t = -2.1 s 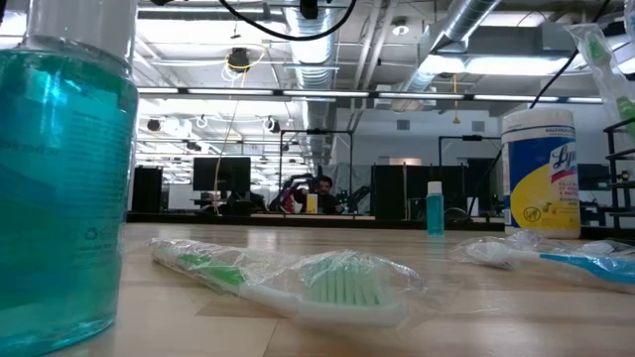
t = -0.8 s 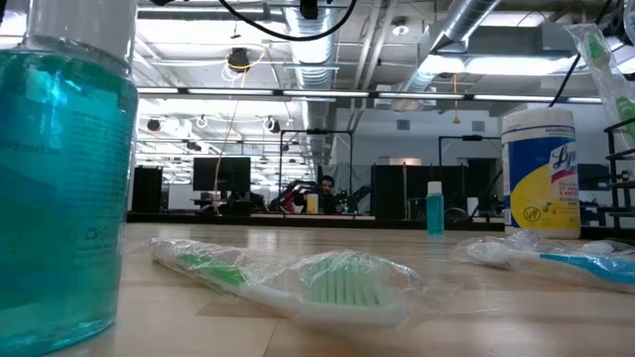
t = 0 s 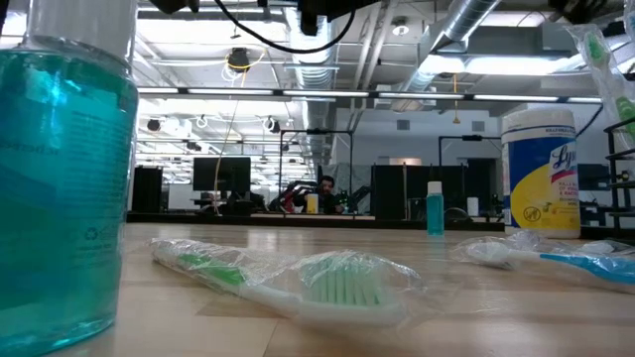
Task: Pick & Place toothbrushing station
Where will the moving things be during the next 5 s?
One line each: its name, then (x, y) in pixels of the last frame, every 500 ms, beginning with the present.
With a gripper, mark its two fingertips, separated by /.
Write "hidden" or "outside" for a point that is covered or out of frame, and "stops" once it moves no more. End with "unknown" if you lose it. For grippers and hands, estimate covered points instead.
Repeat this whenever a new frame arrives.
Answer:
robot's left gripper: outside outside outside (400, 5)/outside (395, 20)/(402, 12) (395, 24)/(401, 17) (394, 30)/(400, 23) stops
robot's right gripper: outside (486, 18)/(483, 27) (456, 74)/(455, 79) (446, 116)/(443, 118) (444, 151)/(443, 152) (446, 172)/(445, 173) (447, 168)/(447, 170) (440, 167)/(440, 169) (433, 165)/(432, 170) (434, 168)/(427, 171) (436, 173)/(427, 174)

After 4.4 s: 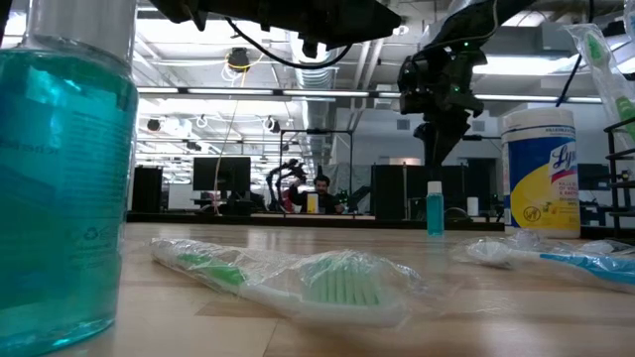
small teal mouthwash bottle: (435, 208) (435, 208) (435, 208) (435, 208) (435, 208) (437, 200) (440, 187) (442, 174) (452, 149) (478, 119) (506, 94)
robot's right gripper: (435, 168)/(428, 172) (436, 171)/(428, 172) (441, 189)/(430, 190) (442, 205)/(432, 206) (437, 206)/(431, 206) (435, 206)/(430, 206) (437, 201)/(432, 201) (442, 182)/(437, 183) (452, 147)/(446, 149) (477, 120)/(470, 124) (508, 97)/(497, 103)

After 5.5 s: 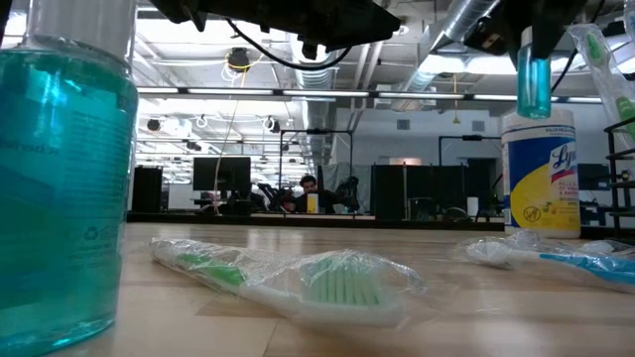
small teal mouthwash bottle: (534, 73) (546, 49) (553, 29) (580, 17) (611, 13) (615, 6) hidden hidden hidden hidden hidden
wrapped green toothbrush: (617, 91) (621, 84) (617, 84) (622, 85) (619, 90) (607, 91) stops
robot's right gripper: (536, 75)/(522, 84) (550, 45)/(532, 58) (557, 28)/(536, 43) (589, 11)/(563, 29) outside/(608, 26) outside outside outside outside outside outside

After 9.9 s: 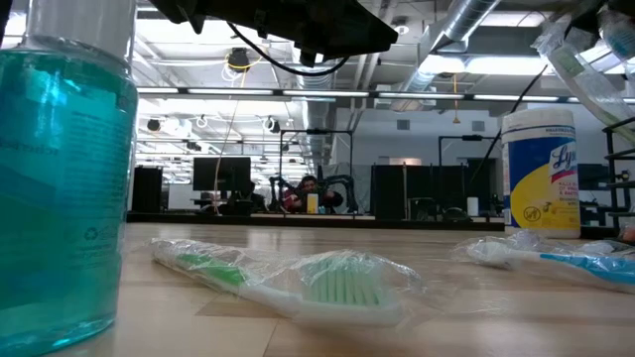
wrapped green toothbrush: (597, 100) (597, 100) (598, 100) (598, 100) (598, 100) (599, 100) (599, 100) (599, 100) (604, 88) (607, 85) (610, 84)
robot's right gripper: outside outside outside/(621, 64) (583, 51)/(564, 64) (527, 92)/(516, 97) (495, 126)/(485, 127) (460, 134)/(450, 134) (434, 162)/(425, 160) (450, 182)/(440, 181) (452, 189)/(444, 188) (477, 236)/(466, 233)

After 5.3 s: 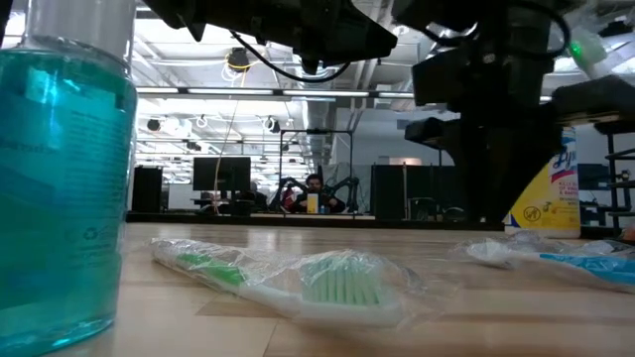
wrapped dark and white toothbrush: (566, 246) (566, 246) (566, 246) (566, 246) (563, 246) (547, 246) (540, 241) (524, 213) (508, 184) (498, 120) (489, 43)
wrapped green toothbrush: (611, 84) (612, 80) (614, 80) (615, 81) (615, 81) (615, 81) (614, 82) (609, 89) (603, 96) stops
robot's right gripper: (486, 241)/(473, 238) (500, 233)/(485, 231) (517, 235)/(500, 234) (531, 237)/(490, 234) (554, 263)/(515, 261) (535, 269)/(509, 266) (528, 268)/(526, 268) (519, 258)/(519, 258) (492, 209)/(492, 209) (469, 125)/(469, 125) outside

